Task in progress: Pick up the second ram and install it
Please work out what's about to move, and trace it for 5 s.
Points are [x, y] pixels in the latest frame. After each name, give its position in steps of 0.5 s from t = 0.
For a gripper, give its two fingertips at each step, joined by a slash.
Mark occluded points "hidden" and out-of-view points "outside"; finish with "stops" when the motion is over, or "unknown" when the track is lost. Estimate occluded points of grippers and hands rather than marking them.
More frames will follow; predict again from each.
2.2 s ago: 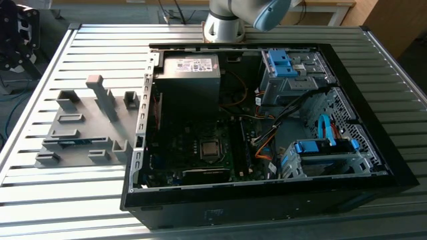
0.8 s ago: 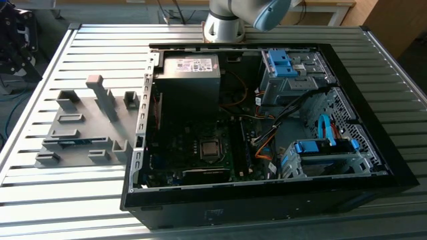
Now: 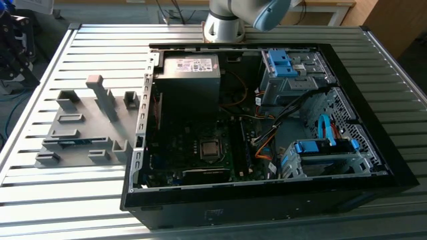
gripper: [34, 86]/[33, 86] [35, 88]/[35, 88] [35, 89]/[35, 90] [36, 90]/[36, 90] [36, 91]/[36, 91] [37, 92]/[37, 92] [39, 94]/[39, 94] [41, 96]/[41, 97] [43, 99]/[42, 99] [45, 101]/[45, 101] [47, 103]/[47, 103]

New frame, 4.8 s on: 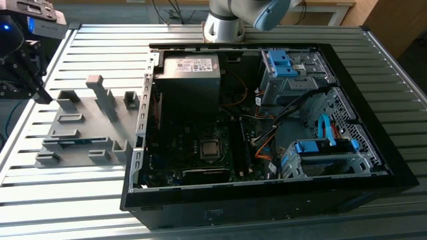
gripper: [46, 102]/[46, 102] [49, 105]/[48, 105] [50, 108]/[50, 108] [52, 111]/[52, 111] [54, 114]/[54, 114] [57, 115]/[55, 119] [60, 113]/[54, 125] [62, 111]/[53, 129] [63, 111]/[53, 131] [64, 113]/[55, 133] [66, 117]/[58, 134]

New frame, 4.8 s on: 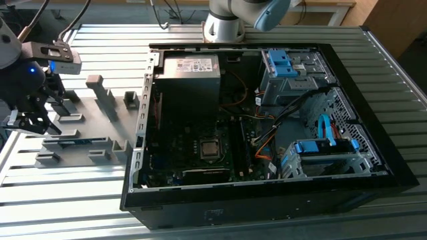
gripper: [65, 115]/[57, 134] [67, 119]/[60, 135] [68, 123]/[62, 136] [69, 126]/[64, 139] [70, 131]/[66, 141] [71, 133]/[67, 143] [72, 135]/[68, 144] [73, 135]/[69, 145] [74, 136]/[70, 146] stops

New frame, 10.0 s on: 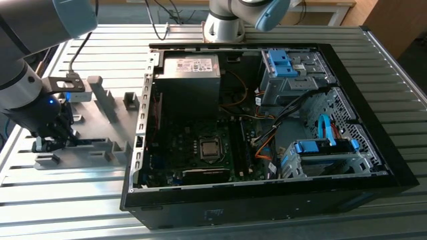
RAM stick: [76, 142] [76, 141] [74, 141] [74, 140] [74, 140] [73, 139] [72, 138] [72, 137] [71, 136] stops
gripper: [74, 143]/[73, 144] [73, 142]/[72, 144] [72, 141]/[72, 143] [72, 141]/[71, 142] [71, 140]/[71, 142] [70, 139]/[70, 141] [69, 138]/[69, 140] [69, 138]/[68, 139] [68, 137]/[67, 138] stops

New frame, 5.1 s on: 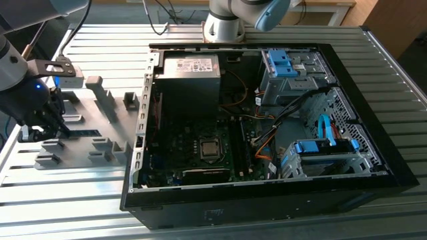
RAM stick: [69, 134] [69, 133] [68, 133] [68, 132] [67, 132] [67, 132] [66, 131] [65, 129] [65, 129] stops
gripper: [66, 135]/[65, 136] [65, 134]/[64, 135] [64, 133]/[64, 135] [64, 133]/[63, 134] [64, 133]/[63, 134] [64, 132]/[63, 134] [63, 131]/[62, 133] [62, 130]/[61, 132] stops

